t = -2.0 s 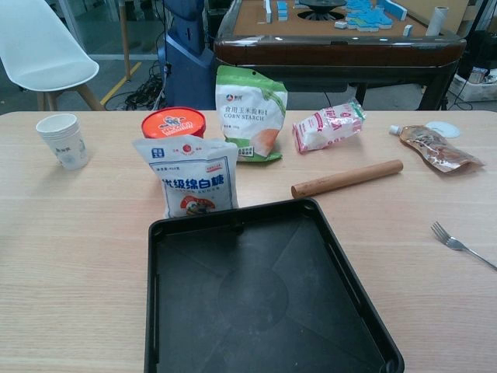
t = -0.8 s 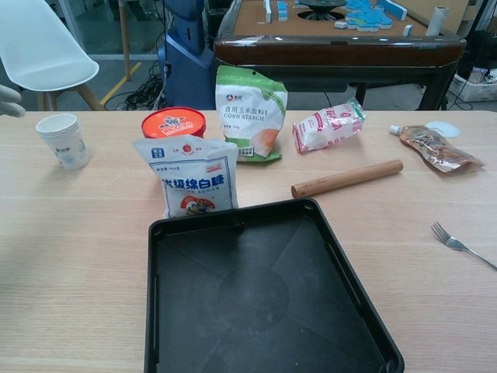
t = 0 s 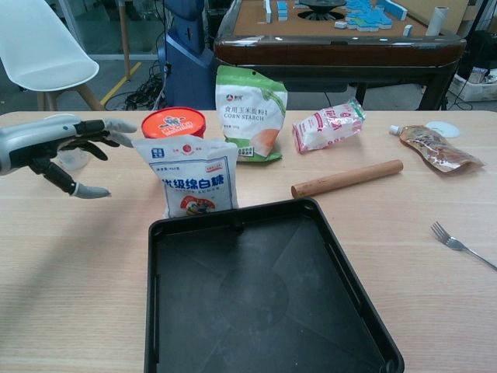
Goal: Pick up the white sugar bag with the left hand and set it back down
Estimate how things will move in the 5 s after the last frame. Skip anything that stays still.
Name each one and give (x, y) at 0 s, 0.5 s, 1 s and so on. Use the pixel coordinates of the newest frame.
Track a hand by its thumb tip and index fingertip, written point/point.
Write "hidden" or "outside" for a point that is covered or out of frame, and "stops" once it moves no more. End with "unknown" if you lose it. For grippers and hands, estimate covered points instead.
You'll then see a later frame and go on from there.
white sugar bag: (195, 180) (195, 180) (195, 180) (195, 180) (194, 178) (191, 173) (175, 157) (159, 160) (161, 170) (166, 185) (172, 212)
left robot hand: (109, 194)/(137, 128) (142, 199)/(166, 141) (162, 201)/(183, 148) (179, 202)/(196, 154) (187, 200)/(199, 159) (190, 190)/(196, 156) (175, 173)/(181, 142) (155, 175)/(169, 141) (150, 185)/(173, 154) (146, 190)/(175, 164) (154, 207)/(186, 187)

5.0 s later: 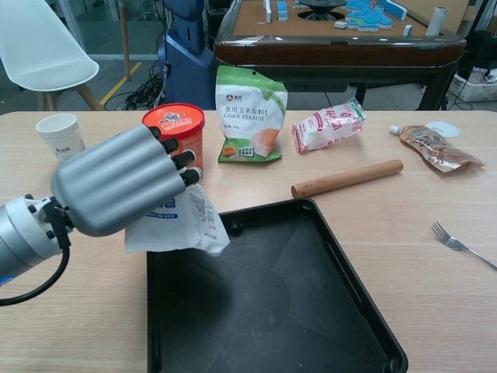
white sugar bag: (172, 212) (165, 205) (170, 192) (171, 175) (171, 161) (179, 166) (198, 179) (202, 183) stops
left robot hand: (154, 207)/(186, 187) (148, 204)/(175, 186) (156, 200)/(179, 173) (168, 192)/(180, 159) (174, 176)/(179, 145) (182, 179)/(187, 147) (197, 189)/(200, 154) (194, 185)/(204, 132) (173, 170)/(191, 111) (123, 125)/(141, 58) outside

